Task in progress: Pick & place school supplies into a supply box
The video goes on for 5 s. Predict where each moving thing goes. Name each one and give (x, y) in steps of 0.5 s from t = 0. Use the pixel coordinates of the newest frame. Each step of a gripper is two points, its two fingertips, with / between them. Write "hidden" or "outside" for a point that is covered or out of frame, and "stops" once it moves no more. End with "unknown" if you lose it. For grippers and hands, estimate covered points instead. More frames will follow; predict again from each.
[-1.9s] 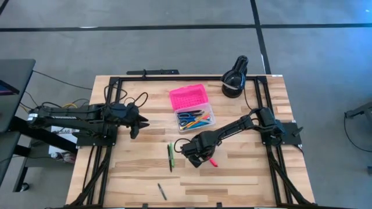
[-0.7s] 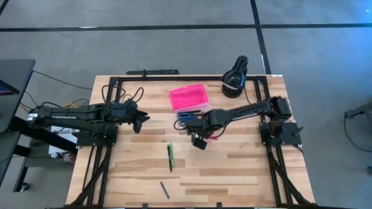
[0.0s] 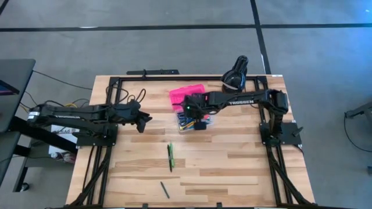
robot's left gripper: (150, 115)/(152, 118) (157, 119)/(159, 122) (159, 129)/(160, 132) (159, 142)/(159, 146) (168, 151)/(167, 155) (171, 155)/(171, 159) (171, 154)/(171, 158) (171, 151)/(171, 155) (171, 151)/(170, 155) stops
robot's right gripper: (193, 114)/(193, 114) (193, 114)/(193, 112) (192, 115)/(193, 110) (196, 112)/(198, 108) (207, 119)/(210, 115) (225, 123)/(228, 119) stops

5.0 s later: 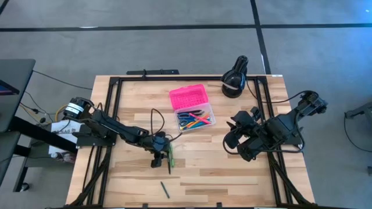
robot's left gripper: (169, 153)/(169, 157) (171, 154)/(171, 158) (171, 152)/(170, 157) (169, 152)/(169, 157) (167, 153)/(166, 157) (165, 157)/(163, 161) (167, 156)/(165, 160) (165, 157)/(163, 161) (164, 156)/(162, 159) (164, 156)/(163, 159) (161, 155)/(160, 157)

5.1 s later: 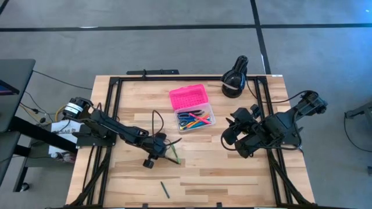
black pen: (167, 158) (167, 158) (167, 158) (167, 158) (167, 159) (170, 160) (182, 148) (190, 124) (199, 115) (194, 115) (194, 117)
robot's left gripper: (161, 155)/(160, 157) (165, 156)/(163, 159) (166, 155)/(165, 159) (165, 155)/(165, 157) (162, 157)/(162, 158) (166, 160)/(166, 161) (182, 146)/(181, 147) (189, 115)/(190, 116) (197, 115)/(197, 116) (189, 112)/(189, 113) (189, 111)/(190, 116)

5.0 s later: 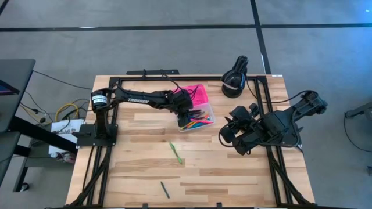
light green pen: (176, 153) (176, 153) (176, 153) (176, 154) (177, 154) (179, 155) (181, 155) (190, 156) (193, 157) (196, 156) hidden
robot's left gripper: (189, 111)/(190, 116) (184, 115)/(184, 120) (163, 124)/(163, 129) (147, 125)/(147, 129) (145, 122)/(146, 127) (145, 122)/(146, 126) (146, 120)/(146, 125) stops
robot's right gripper: (226, 117)/(229, 114) (211, 129)/(213, 125) (185, 140)/(187, 136) (177, 148)/(179, 144) (173, 152)/(176, 149) (175, 152)/(177, 149) (179, 153)/(182, 151) (191, 160)/(192, 158) (193, 158)/(193, 158) (196, 157)/(196, 157) (194, 153)/(194, 153)

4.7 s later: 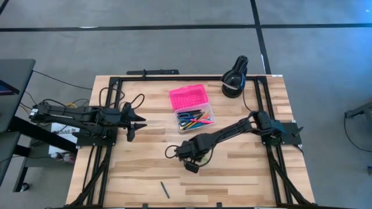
light green pen: (197, 156) hidden hidden hidden hidden hidden (190, 110) stops
robot's left gripper: (146, 120)/(147, 124) (148, 119)/(149, 123) (149, 117)/(150, 121) (149, 117)/(150, 121) (149, 117)/(150, 121) (150, 128)/(150, 132) (157, 147)/(155, 152) (160, 166)/(158, 170) (164, 178)/(161, 182) (167, 187)/(163, 191) (165, 184)/(164, 186)
robot's right gripper: (197, 157)/(197, 156) (192, 144)/(192, 144) (193, 118)/(193, 117) (194, 110)/(194, 109) (196, 112)/(197, 110) (193, 113)/(194, 110) (190, 122)/(191, 119) (200, 137)/(201, 132) (209, 139)/(210, 134) (212, 140)/(213, 136) (216, 141)/(217, 137)

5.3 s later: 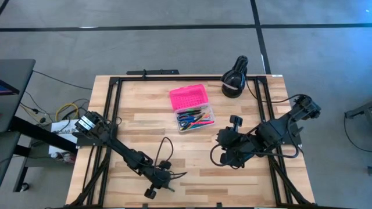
dark green crayon: (167, 187) (167, 185) (167, 185) hidden hidden hidden hidden hidden hidden hidden (189, 119)
robot's left gripper: (165, 183)/(165, 184) (165, 182)/(165, 183) (164, 182)/(164, 183) (164, 177)/(164, 177) (159, 162)/(159, 163) (158, 161)/(158, 162) (165, 152)/(165, 152) (181, 130)/(181, 130) (190, 118)/(190, 119) (188, 114)/(188, 118) (181, 95)/(182, 99)
robot's right gripper: (217, 140)/(217, 136) (221, 137)/(222, 132) (225, 137)/(226, 133) (225, 137)/(226, 133) (225, 137)/(226, 133) (225, 135)/(226, 131) (226, 134)/(227, 130) (225, 133)/(226, 129) (223, 132)/(225, 128) (218, 126)/(220, 122) (201, 120)/(203, 117)

